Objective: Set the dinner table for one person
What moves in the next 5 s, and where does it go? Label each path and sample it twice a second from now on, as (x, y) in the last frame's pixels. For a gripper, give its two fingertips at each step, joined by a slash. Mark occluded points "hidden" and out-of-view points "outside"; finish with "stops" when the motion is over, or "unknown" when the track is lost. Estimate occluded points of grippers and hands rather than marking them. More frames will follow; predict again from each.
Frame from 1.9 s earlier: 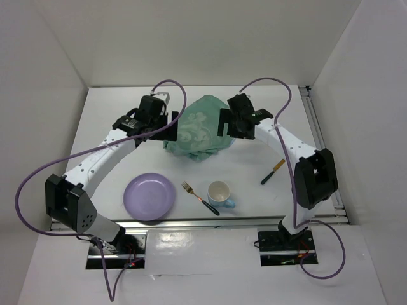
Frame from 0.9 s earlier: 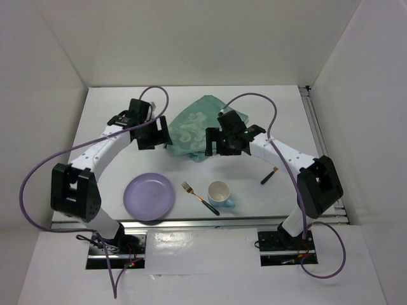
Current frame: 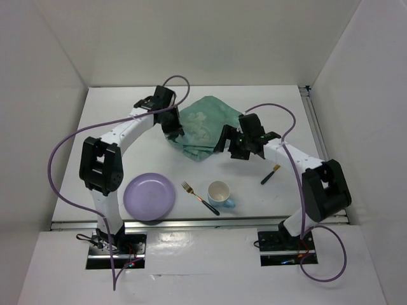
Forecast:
green patterned cloth placemat: (205, 128) (204, 128) (203, 128) (203, 128) (200, 127) (196, 130) (193, 136) stops
robot's left gripper: (183, 134)/(183, 134) (186, 114)/(186, 114) (186, 115)/(186, 115) (187, 114)/(187, 114) (181, 108)/(181, 108) (163, 81)/(163, 81) (148, 126)/(154, 119) (179, 135)/(191, 133) (198, 147)/(211, 151) (195, 151)/(203, 154) (185, 139)/(185, 139)
robot's right gripper: (214, 151)/(230, 156) (202, 147)/(217, 145) (203, 148)/(215, 144) (200, 148)/(211, 145) (212, 144)/(212, 144) (236, 72)/(236, 72) (235, 150)/(235, 150) stops

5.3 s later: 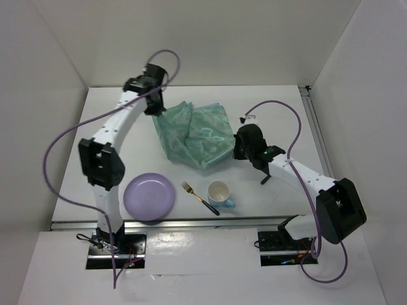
green patterned cloth placemat: (194, 134) (185, 127) (187, 93) (195, 102) (193, 92) (184, 88) (194, 129) (195, 130) (196, 131) (197, 134) (198, 136)
robot's left gripper: (158, 115)/(158, 115) (139, 113)/(139, 113) (111, 80)/(111, 80) (110, 71)/(110, 71) (127, 62)/(127, 62) (122, 81)/(122, 81) (118, 137)/(131, 125) (153, 136)/(153, 136) (155, 148)/(155, 148) (154, 153)/(154, 153) (146, 127)/(151, 124)
robot's right gripper: (236, 150)/(236, 150) (233, 120)/(233, 120) (250, 64)/(250, 64) (257, 53)/(257, 53) (252, 44)/(252, 44) (249, 71)/(249, 71) (239, 137)/(258, 137) (233, 114)/(233, 114) (239, 151)/(239, 151) (244, 160)/(244, 160) (235, 131)/(250, 135)

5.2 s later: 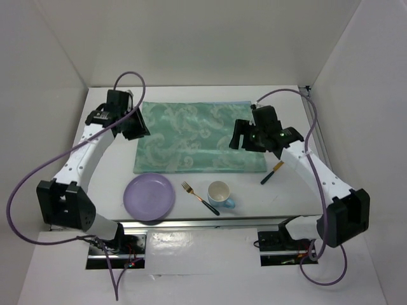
light blue mug: (220, 194) (224, 166) (229, 135) (234, 103) (244, 102) (242, 106) stops
purple plate: (149, 196) (149, 196) (149, 196) (149, 196) (149, 196) (149, 196) (149, 196) (149, 196) (149, 196) (149, 199) (171, 146)
robot's left gripper: (143, 135)/(149, 133) (147, 154)/(153, 152) (149, 154)/(155, 152) (149, 154)/(156, 152) (148, 154)/(155, 152) (147, 159)/(154, 157) (145, 165)/(154, 162) (132, 165)/(141, 161) (121, 136)/(130, 131) stops
robot's right gripper: (230, 145)/(247, 147) (217, 187)/(235, 185) (229, 190)/(230, 190) (239, 109)/(241, 109) (252, 105)/(253, 105) (249, 109)/(251, 109) (239, 102)/(254, 107) (213, 102)/(232, 103) (162, 196)/(178, 190) (168, 195)/(170, 194) (189, 148)/(189, 148)

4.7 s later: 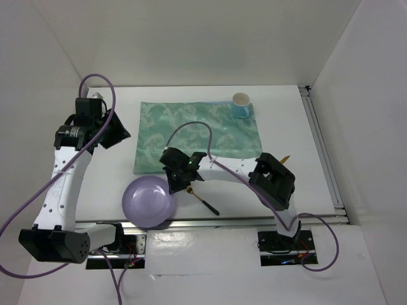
purple plate: (149, 201) (183, 130) (194, 132) stops
gold fork with dark handle: (200, 198) (200, 198) (200, 198) (200, 198) (200, 198) (200, 198) (200, 198) (202, 198) (177, 178) (163, 148) (158, 131)
robot's left gripper: (120, 139)/(129, 134) (125, 142)/(134, 137) (149, 167)/(158, 163) (157, 174)/(174, 166) (185, 199)/(203, 194) (205, 201)/(217, 196) (202, 208)/(214, 202) (208, 206)/(208, 206) (181, 186)/(181, 186) (150, 138)/(150, 138) (158, 138)/(158, 138)
robot's right gripper: (172, 191)/(172, 191) (211, 127)/(211, 127) (213, 137)/(213, 137) (209, 136)/(220, 142) (221, 125)/(238, 132) (251, 123)/(268, 133) (250, 128)/(268, 137) (251, 131)/(269, 140) (254, 135)/(273, 144) (261, 144)/(278, 154) (262, 156)/(279, 166)

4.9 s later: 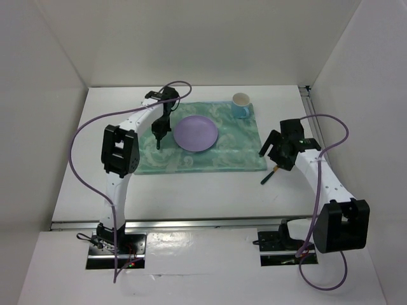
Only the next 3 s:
gold fork with dark handle: (159, 130) (156, 138) stops
gold knife with dark handle: (275, 170) (275, 170) (275, 170) (270, 162) (251, 128) (235, 140) (236, 140)
robot's left gripper: (158, 138)/(158, 138) (156, 145)/(156, 145) (149, 145)/(163, 145) (147, 119)/(164, 117) (146, 117)/(164, 114) (146, 119)/(164, 116) (147, 122)/(164, 118)
robot's right gripper: (261, 155)/(278, 165) (262, 163)/(279, 173) (262, 170)/(275, 179) (269, 173)/(270, 174) (254, 137)/(256, 138) (235, 145)/(237, 146) (236, 148)/(238, 148)

